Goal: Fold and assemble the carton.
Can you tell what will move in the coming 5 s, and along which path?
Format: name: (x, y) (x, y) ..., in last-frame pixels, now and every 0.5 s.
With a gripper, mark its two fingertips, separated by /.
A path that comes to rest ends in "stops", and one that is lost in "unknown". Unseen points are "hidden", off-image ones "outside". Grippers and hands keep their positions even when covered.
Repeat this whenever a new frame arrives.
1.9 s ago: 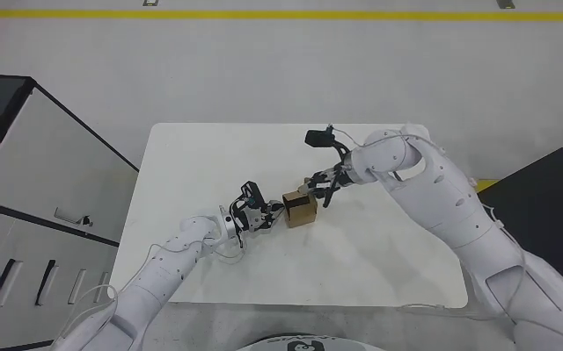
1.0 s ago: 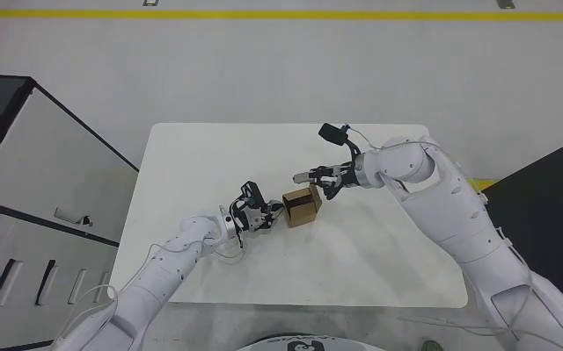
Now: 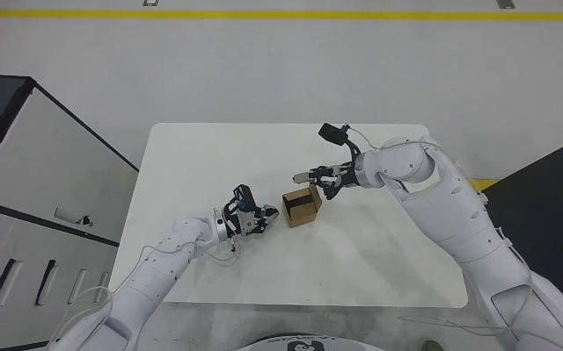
brown cardboard carton: (302, 205) (302, 205) (302, 205) (301, 205) (300, 205) (298, 206) (297, 207) (294, 207) (292, 208) stops
robot's left gripper: (279, 213)/(279, 213) (279, 213)/(279, 213) (284, 213)/(284, 213) (285, 212)/(286, 213) (285, 212)/(286, 213) (285, 212)/(286, 213) (283, 211)/(283, 212) (281, 212)/(282, 213) (272, 210)/(272, 210) (257, 211)/(257, 211) (257, 211)/(258, 212)
robot's right gripper: (291, 180)/(327, 187) (321, 178)/(355, 185) (319, 185)/(343, 189) (314, 186)/(331, 187) (308, 189)/(323, 186) (304, 193)/(317, 189) (303, 193)/(312, 190) (302, 194)/(308, 192) (299, 194)/(304, 191) (293, 193)/(303, 188) (300, 188)/(308, 185)

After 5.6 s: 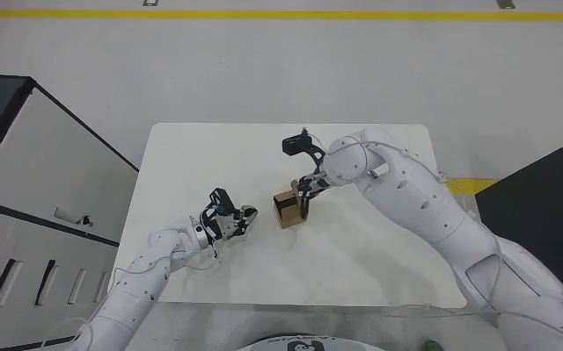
robot's left gripper: (258, 212)/(258, 212) (257, 211)/(257, 211) (258, 213)/(258, 213) (268, 218)/(268, 219) (268, 218)/(268, 218) (267, 217)/(267, 218) (262, 215)/(262, 216) (252, 210)/(252, 210) stops
robot's right gripper: (298, 194)/(304, 191) (289, 194)/(295, 191) (283, 196)/(291, 192) (280, 199)/(287, 195) (279, 202)/(287, 197) (278, 205)/(285, 200) (276, 208)/(283, 204) (277, 206)/(283, 202) stops

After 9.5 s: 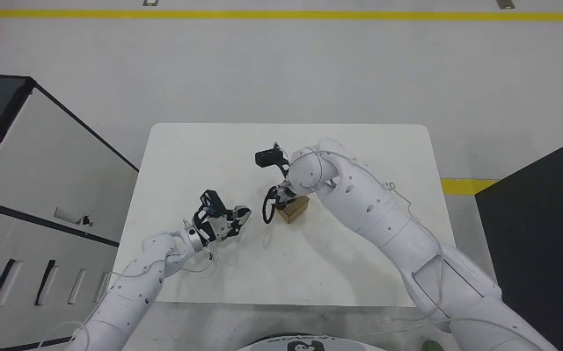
brown cardboard carton: (290, 203) (289, 201) (289, 201) (289, 201) (289, 201) (289, 201) (289, 200) (289, 197) (290, 193) (294, 187) (300, 181)
robot's left gripper: (251, 211)/(251, 212) (250, 199)/(265, 223) (244, 192)/(268, 230) (256, 190)/(282, 228) (261, 194)/(291, 227) (265, 191)/(295, 224) (267, 190)/(297, 223) (276, 192)/(294, 212) (279, 188)/(297, 213) (279, 175)/(298, 203) (284, 169)/(301, 212)
robot's right gripper: (274, 204)/(275, 204) (279, 178)/(304, 182) (291, 168)/(316, 178) (372, 146)/(362, 169) stops

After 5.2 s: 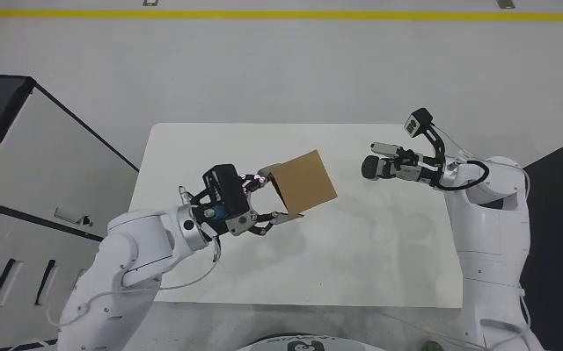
brown cardboard carton: (303, 183) (284, 172) (284, 172) (283, 149) (289, 140) (284, 119) (288, 127) (252, 131) (216, 134) (230, 118) (230, 103)
robot's left gripper: (283, 167)/(301, 211) (263, 150)/(279, 199) (263, 150)/(279, 199) (261, 126)/(280, 179) (266, 114)/(285, 171) (262, 108)/(286, 153) (269, 119)/(280, 154) (261, 167)/(232, 219) (234, 133)/(184, 161) (244, 132)/(194, 147) (251, 127)/(201, 115)

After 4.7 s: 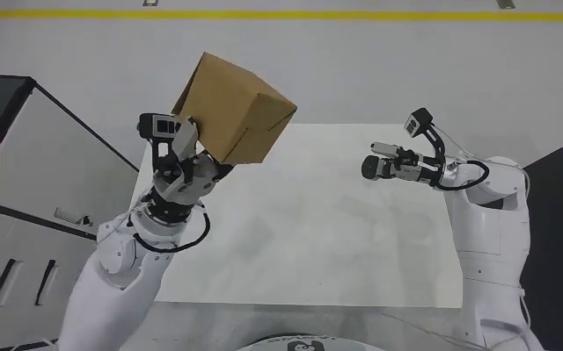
brown cardboard carton: (235, 111) (227, 97) (195, 77) (228, 107) (276, 155) (296, 184) (299, 188) (295, 177) (300, 166) (319, 146) (307, 141)
robot's left gripper: (250, 129)/(201, 122) (246, 122)/(187, 102) (230, 114)/(164, 87) (253, 134)/(194, 110) (275, 152)/(240, 154) (285, 167)/(286, 219) (286, 167)/(289, 233) (278, 134)/(287, 202) (278, 131)/(290, 203) (301, 115)/(303, 174) (299, 112)/(299, 165)

